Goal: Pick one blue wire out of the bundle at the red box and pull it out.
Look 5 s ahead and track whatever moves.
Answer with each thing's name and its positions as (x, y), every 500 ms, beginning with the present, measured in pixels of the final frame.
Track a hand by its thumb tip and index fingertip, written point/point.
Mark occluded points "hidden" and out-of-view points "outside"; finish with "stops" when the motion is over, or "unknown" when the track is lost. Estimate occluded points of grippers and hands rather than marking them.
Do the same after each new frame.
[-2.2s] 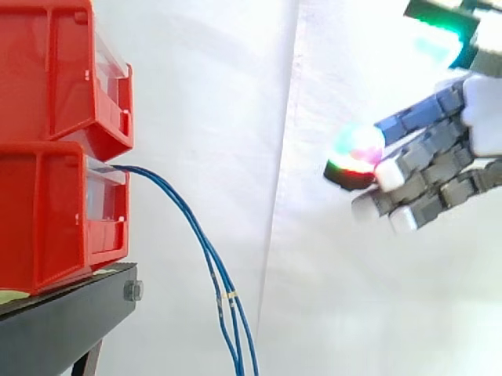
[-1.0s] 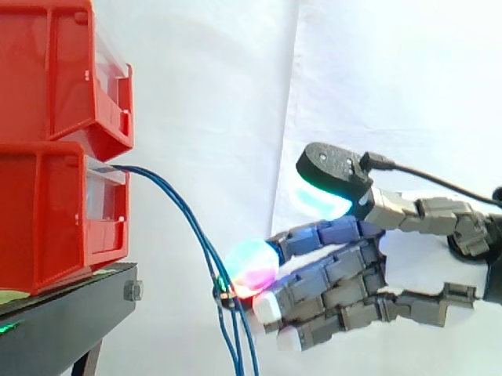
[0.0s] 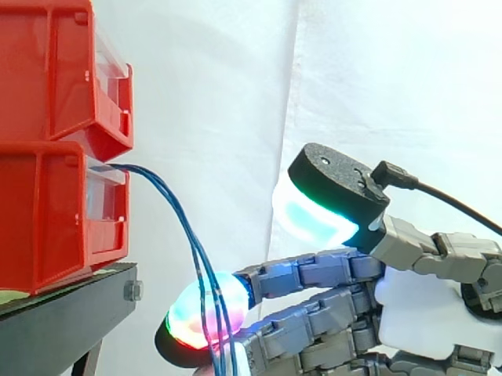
blue wire: (201, 249) (207, 248) (213, 248) (209, 248) (194, 248) (198, 249) (201, 249) (202, 248) (202, 248) (230, 237) (284, 208)
blue wire: (199, 251) (204, 250) (208, 249) (203, 249) (189, 250) (195, 250) (197, 251) (197, 251) (201, 251) (228, 238) (279, 211)
blue wire: (194, 252) (196, 252) (198, 252) (189, 252) (170, 251) (178, 252) (185, 252) (192, 252) (198, 252) (225, 241) (274, 211)
five-fingered robot hand: (287, 208)/(194, 316) (279, 217)/(199, 313) (271, 227)/(205, 309) (254, 241)/(196, 313) (227, 264)/(171, 328) (216, 292)/(166, 340) (217, 286)/(167, 337) (224, 264)/(171, 325) (224, 265)/(177, 314) (240, 229)/(204, 281) (259, 173)/(230, 219)

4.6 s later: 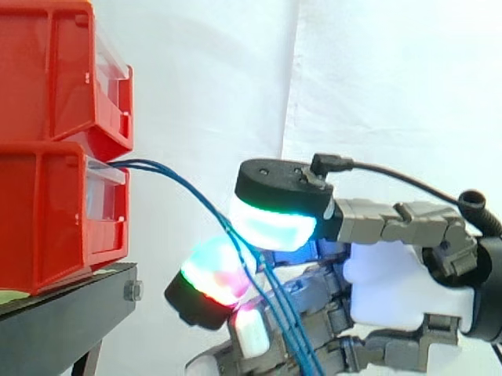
blue wire: (237, 234) (296, 201) (296, 198) (296, 198) (296, 201) (296, 203) (296, 204) (301, 202) (308, 198) (313, 195) (313, 195)
blue wire: (235, 235) (290, 205) (289, 202) (285, 202) (279, 205) (275, 208) (275, 208) (278, 205) (282, 202) (269, 211) (206, 247)
blue wire: (232, 238) (285, 204) (252, 236) (232, 249) (220, 249) (211, 249) stops
five-fingered robot hand: (245, 220)/(210, 273) (263, 161)/(235, 206) (267, 169)/(242, 209) (269, 173)/(247, 212) (271, 175)/(250, 217) (273, 177)/(253, 220) (275, 180)/(254, 220) (278, 177)/(255, 217) (284, 175)/(257, 211) (287, 178)/(260, 207) (282, 131)/(262, 204)

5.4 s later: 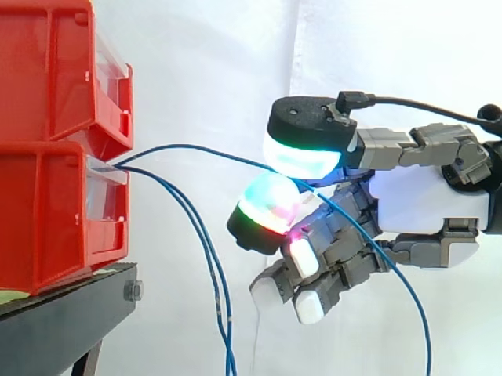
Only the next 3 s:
blue wire: (316, 193) (321, 188) (329, 186) (330, 194) stops
five-fingered robot hand: (277, 156)/(265, 203) (281, 155)/(271, 197) (295, 161)/(287, 201) (305, 177)/(298, 213) stops

